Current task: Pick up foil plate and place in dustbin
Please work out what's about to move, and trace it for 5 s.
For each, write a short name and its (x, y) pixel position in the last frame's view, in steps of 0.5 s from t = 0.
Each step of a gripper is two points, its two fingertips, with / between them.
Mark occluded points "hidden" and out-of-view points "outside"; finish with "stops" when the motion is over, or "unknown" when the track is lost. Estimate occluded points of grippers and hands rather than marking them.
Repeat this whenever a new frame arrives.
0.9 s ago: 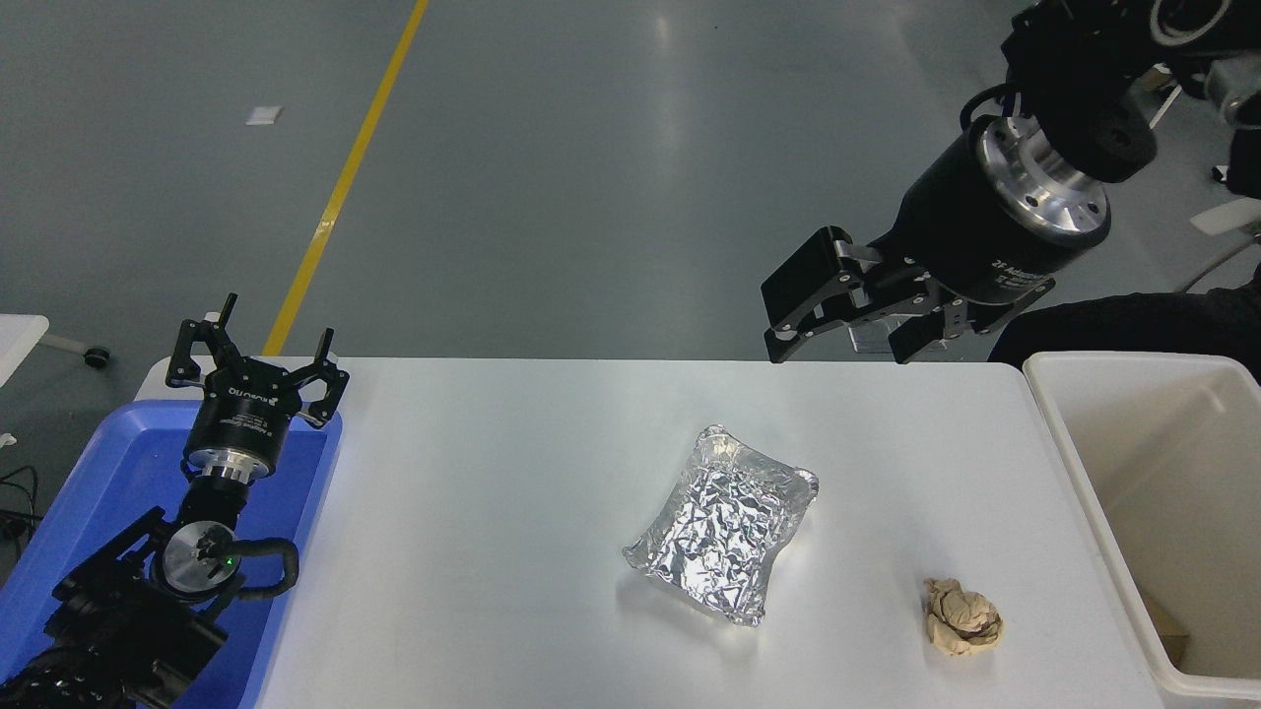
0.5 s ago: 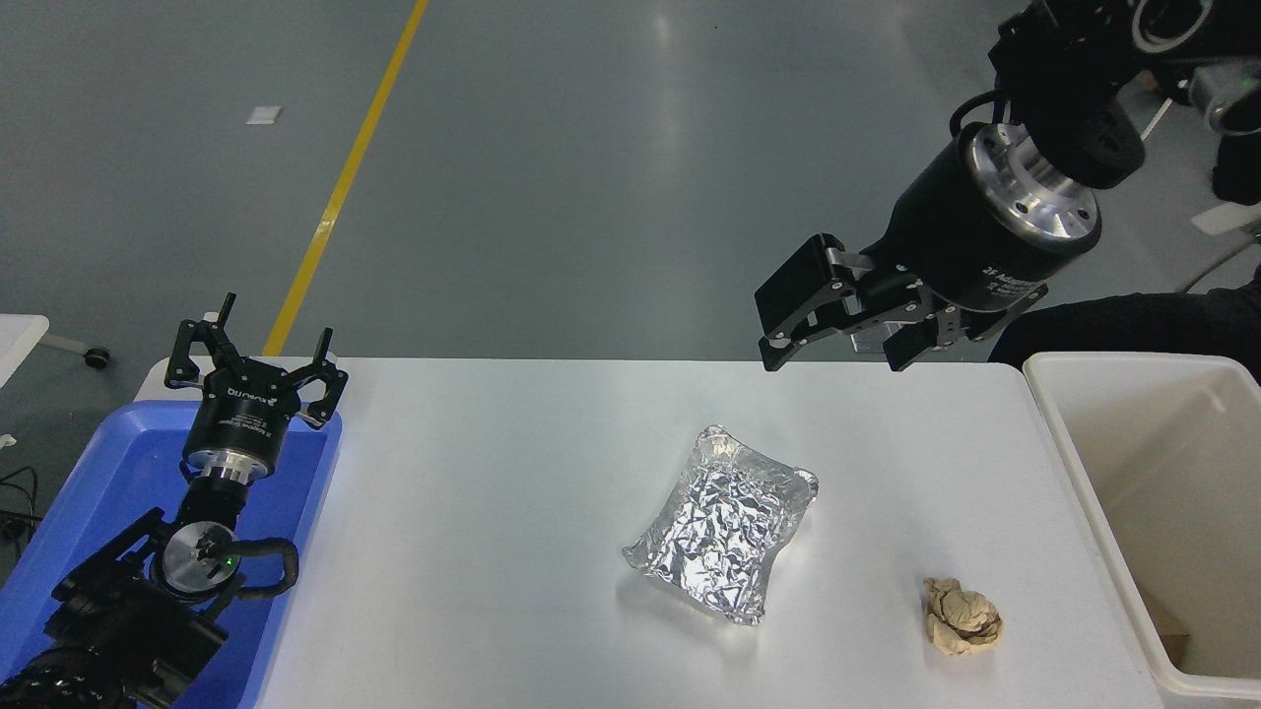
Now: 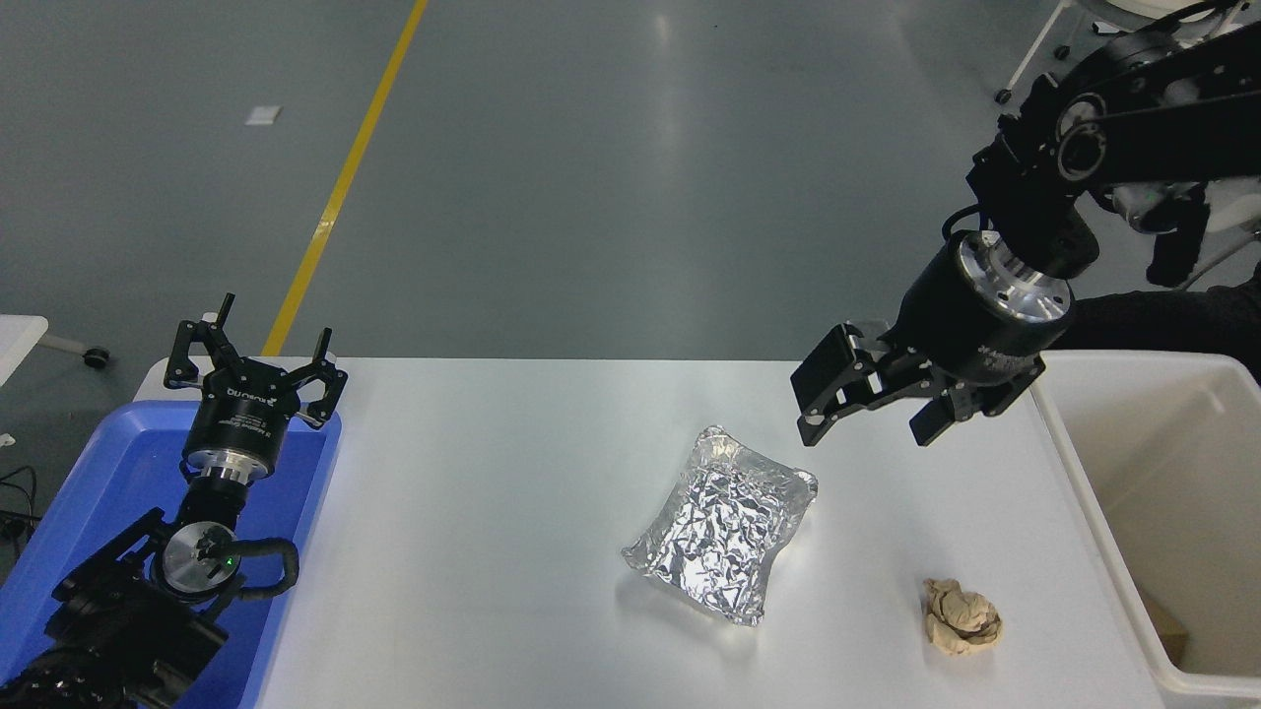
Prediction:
crinkled silver foil plate: (723, 524) (723, 524) (723, 524) (724, 524) (734, 522) (795, 432) (870, 368) (1024, 351) (1164, 373) (1212, 444) (1206, 497)
robot's right gripper: (818, 430)/(923, 428) (797, 459)/(884, 465) (745, 524)/(821, 532) (779, 553)/(797, 555) (782, 528)/(782, 528) (845, 406)/(845, 406) (936, 316)/(936, 316) (1034, 300)/(1034, 300) (1259, 341)/(1259, 341) outside outside

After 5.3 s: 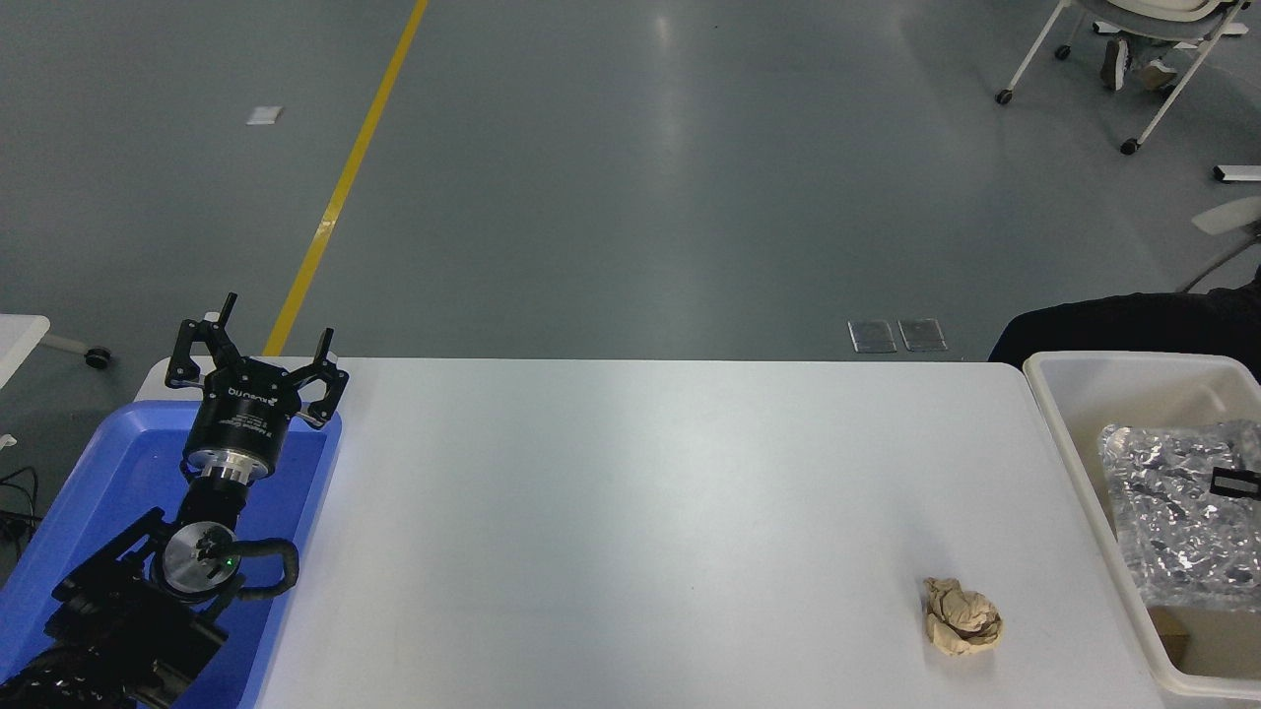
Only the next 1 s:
robot's right gripper: (1228, 478)/outside (1149, 405)/(1250, 418) (955, 383)/(1054, 397)

